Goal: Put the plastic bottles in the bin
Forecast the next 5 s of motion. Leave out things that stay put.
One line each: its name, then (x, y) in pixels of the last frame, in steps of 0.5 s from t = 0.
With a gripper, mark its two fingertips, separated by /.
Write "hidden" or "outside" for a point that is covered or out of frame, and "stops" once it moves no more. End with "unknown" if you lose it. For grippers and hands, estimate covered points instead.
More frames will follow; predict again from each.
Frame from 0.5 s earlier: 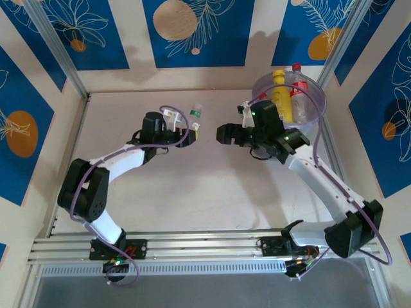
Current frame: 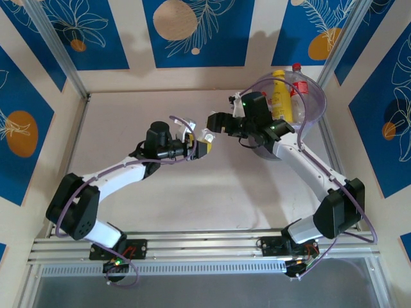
clear bottle with green and white label: (207, 133) (207, 130) (208, 127) (218, 102) (255, 75) (270, 80) (268, 91) (265, 96) stops
robot's left gripper: (203, 140)/(210, 145) (205, 140)/(211, 145) (204, 138)/(212, 144) (199, 138)/(210, 150) (174, 153)/(191, 161) (167, 158)/(186, 164) stops
robot's right gripper: (209, 123)/(223, 126) (208, 121)/(216, 123) (208, 118)/(214, 119) (219, 88)/(226, 89) (269, 49)/(279, 50) (269, 68)/(278, 68) (266, 78)/(275, 78) (261, 85)/(272, 85) (268, 78)/(292, 79) (312, 95)/(329, 102) (307, 99)/(324, 106)

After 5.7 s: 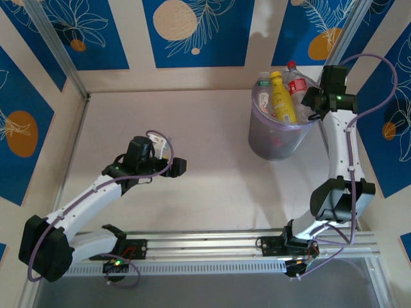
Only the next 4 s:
clear bottle with green and white label: (264, 96) (258, 95) (229, 98) (202, 107) (180, 114) stops
translucent purple bin: (284, 114) (279, 112) (250, 111) (224, 116) (203, 120) stops
yellow bottle: (282, 99) (276, 98) (248, 98) (220, 104) (198, 109) stops
clear cola bottle with red label: (299, 93) (293, 91) (264, 90) (232, 93) (206, 95) stops
robot's left gripper: (166, 158)/(185, 163) (166, 158)/(184, 163) (165, 158)/(184, 162) (151, 157)/(172, 160) (137, 162)/(159, 162) (128, 156)/(151, 155) (114, 153)/(137, 152) (115, 147)/(137, 146) (119, 147)/(141, 147)
robot's right gripper: (312, 100)/(328, 106) (313, 104)/(319, 107) (284, 103)/(288, 105) (248, 103)/(253, 104) (229, 99)/(236, 101) (253, 100)/(274, 106) (267, 136)/(288, 140) (265, 142)/(286, 144) (262, 144)/(283, 144)

